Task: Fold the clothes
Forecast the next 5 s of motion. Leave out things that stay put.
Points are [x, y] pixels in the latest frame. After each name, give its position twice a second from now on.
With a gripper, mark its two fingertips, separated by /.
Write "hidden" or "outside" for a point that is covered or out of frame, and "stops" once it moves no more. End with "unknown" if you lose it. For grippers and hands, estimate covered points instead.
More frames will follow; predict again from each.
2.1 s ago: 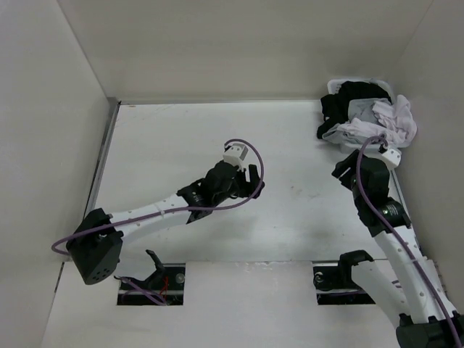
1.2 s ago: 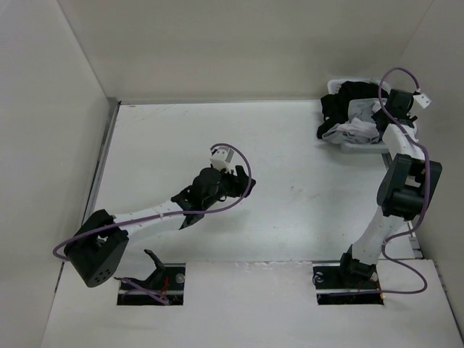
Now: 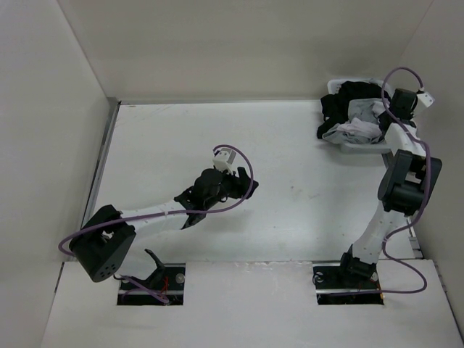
white tank top: [381, 124] [338, 120] [252, 167] [240, 174] [240, 174] [240, 174] [240, 175] [238, 178] [234, 177] [233, 167] [228, 119]
robot's left gripper: [243, 179]/[258, 183] [225, 165]/[239, 165] [175, 170]/[188, 162] [199, 179]/[213, 176] [224, 136]/[237, 133] [230, 133]/[240, 131] [238, 139]/[240, 138] [207, 150]/[209, 149] [207, 149]/[209, 148] [209, 148]/[211, 147] [192, 68]/[194, 67]
robot's right gripper: [390, 119]/[390, 119] [336, 59]/[336, 59] [227, 177]/[239, 175] [283, 176]/[292, 179] [301, 153]/[309, 158] [296, 145]/[303, 149] [298, 142]/[305, 146] [290, 153]/[299, 158] [282, 144]/[289, 148] [279, 139]/[279, 139] [293, 60]/[293, 60]

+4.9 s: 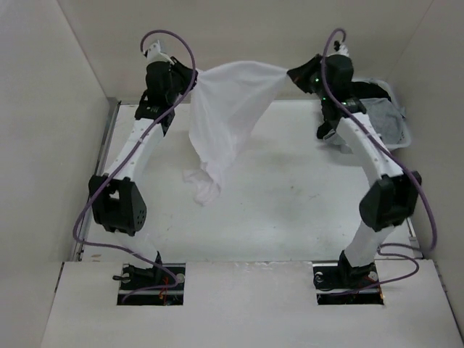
white tank top: [225, 116] [240, 134] [238, 142] [236, 147] [236, 148] [236, 151] [237, 167] [238, 174] [237, 174] [233, 175] [229, 177]
robot's left gripper: [195, 72]/[197, 71] [181, 160]/[188, 156] [179, 179]/[188, 174] [189, 165]/[197, 161] [194, 165]/[196, 165] [183, 168]/[186, 167] [188, 161]/[193, 159] [187, 177]/[192, 175] [187, 179]/[191, 177] [181, 178]/[184, 177] [173, 198]/[176, 197]
robot's right gripper: [288, 72]/[288, 72] [273, 178]/[274, 178] [283, 184]/[283, 184] [268, 182]/[278, 184] [272, 184]/[273, 184] [258, 194]/[258, 194] [250, 241]/[259, 235] [254, 205]/[260, 204] [251, 200]/[258, 199] [257, 170]/[268, 173] [260, 161]/[271, 166]

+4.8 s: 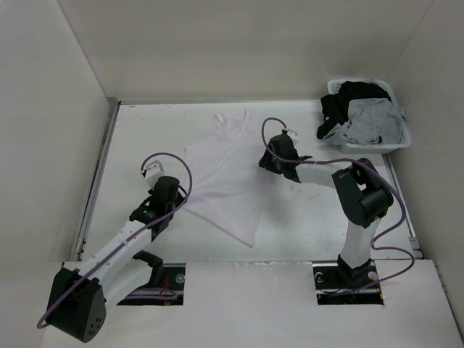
white tank top: [229, 177] [228, 177] [228, 177] [228, 177] [228, 177] [228, 177] [228, 177] [232, 172] [235, 168] stops
robot's left gripper: [176, 192]/[178, 191] [173, 200]/[176, 198] [173, 196]/[176, 195] [178, 200]/[179, 199] [180, 211]/[183, 208] [179, 215]/[184, 212] [176, 220]/[181, 216] [182, 216]/[184, 214] [176, 200]/[178, 198] [179, 204]/[180, 202] [182, 203]/[183, 201]
robot's right gripper: [261, 162]/[268, 165] [261, 165]/[264, 166] [284, 136]/[284, 136] [262, 160]/[271, 164] [278, 134]/[278, 134] [269, 157]/[277, 161] [257, 174]/[263, 176] [263, 169]/[263, 169] [280, 137]/[288, 143] [273, 199]/[283, 202] [269, 211]/[276, 214]

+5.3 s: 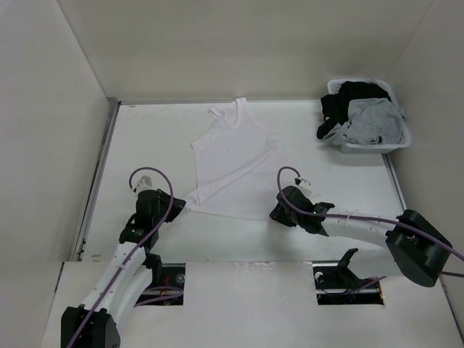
white tank top: [236, 167] [235, 160] [242, 152] [234, 125] [228, 109] [225, 142] [222, 175] [225, 170] [227, 158] [227, 151] [227, 151]
robot's left gripper: [183, 202]/[184, 201] [184, 186]/[185, 185] [125, 119]/[126, 118] [155, 84]/[157, 82] [140, 47]/[141, 45] [148, 127]/[149, 126] [158, 196]/[160, 195] [162, 155]/[164, 153] [178, 111]/[181, 108] [172, 160]/[176, 155] [172, 179]/[179, 172]
robot's right gripper: [271, 215]/[275, 217] [279, 203]/[279, 203] [352, 126]/[352, 126] [311, 78]/[311, 78] [301, 32]/[301, 32] [290, 144]/[290, 144] [275, 232]/[275, 232] [278, 162]/[278, 162] [274, 121]/[277, 122] [279, 154]/[279, 154] [268, 176]/[276, 179]

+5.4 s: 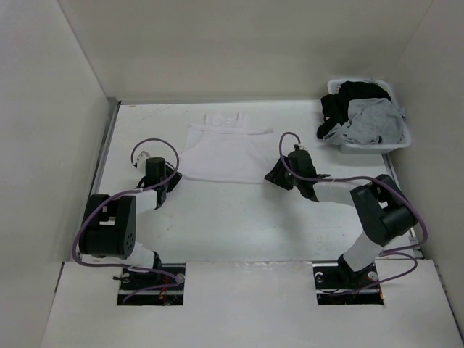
white tank top: [227, 151] [227, 151] [228, 154] [218, 189] [223, 209] [225, 188] [226, 177] [226, 186] [229, 186] [237, 189] [242, 189]
robot's left gripper: [175, 178]/[179, 174] [177, 174]/[179, 173] [175, 173]/[176, 172] [145, 148]/[146, 147] [158, 168]/[159, 167] [177, 152]/[178, 150] [172, 162]/[174, 161] [167, 201]/[171, 196] [184, 185]/[188, 181] [194, 184]/[199, 181] [193, 184]/[198, 180]
robot's right gripper: [265, 177]/[272, 180] [264, 178]/[268, 181] [266, 182]/[266, 182] [288, 176]/[288, 176] [279, 178]/[279, 178] [265, 147]/[265, 147] [276, 166]/[276, 166] [273, 194]/[278, 197] [267, 185]/[270, 187] [286, 177]/[286, 177] [230, 172]/[235, 172]

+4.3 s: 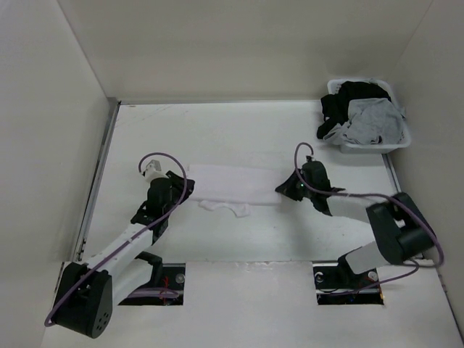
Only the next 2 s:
robot's left gripper: [189, 184]/[193, 180] [195, 183]/[199, 179] [193, 185]/[198, 182] [199, 188]/[208, 183] [186, 199]/[198, 192]
robot's right gripper: [276, 189]/[276, 189] [262, 169]/[263, 169] [223, 179]/[235, 178] [281, 199]/[285, 199] [293, 188]/[307, 193]

